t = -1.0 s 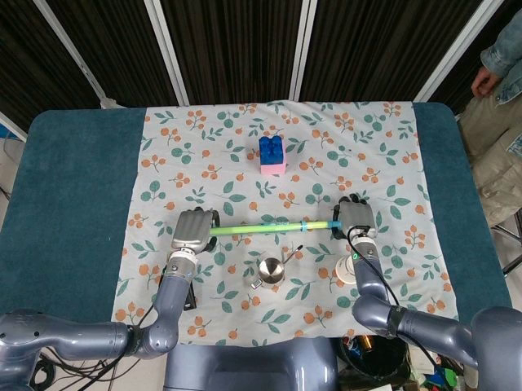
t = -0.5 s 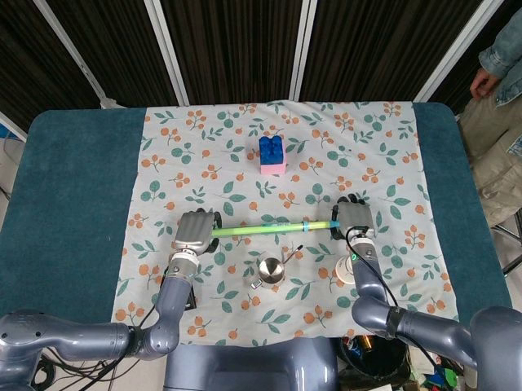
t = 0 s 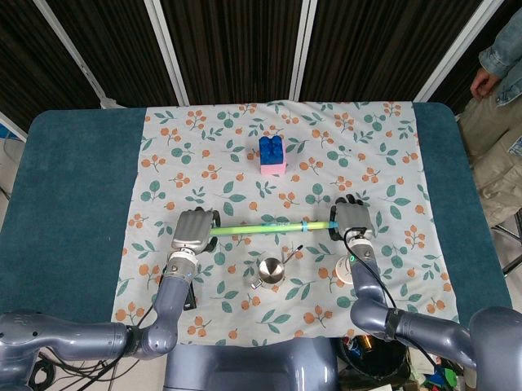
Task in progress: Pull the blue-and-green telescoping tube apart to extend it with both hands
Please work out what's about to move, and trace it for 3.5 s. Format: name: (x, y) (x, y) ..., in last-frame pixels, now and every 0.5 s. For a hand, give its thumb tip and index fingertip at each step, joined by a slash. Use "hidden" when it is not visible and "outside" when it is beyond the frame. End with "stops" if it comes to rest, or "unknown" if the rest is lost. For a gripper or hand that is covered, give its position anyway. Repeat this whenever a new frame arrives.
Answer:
blue-and-green telescoping tube: (268, 228) (268, 228) (267, 225) (261, 222) (262, 220) (265, 218) (278, 235) (278, 235)
left robot hand: (213, 235)/(218, 227) (211, 235)/(216, 227) (196, 231)/(197, 223) (170, 227)/(170, 219) (161, 226)/(160, 218) (160, 226)/(159, 218) (158, 245)/(159, 193) (127, 250)/(125, 192)
right robot hand: (330, 226)/(332, 219) (333, 228)/(334, 221) (350, 225)/(352, 217) (365, 224)/(366, 216) (378, 222)/(379, 214) (386, 222)/(388, 213) (384, 235)/(393, 187) (406, 242)/(412, 188)

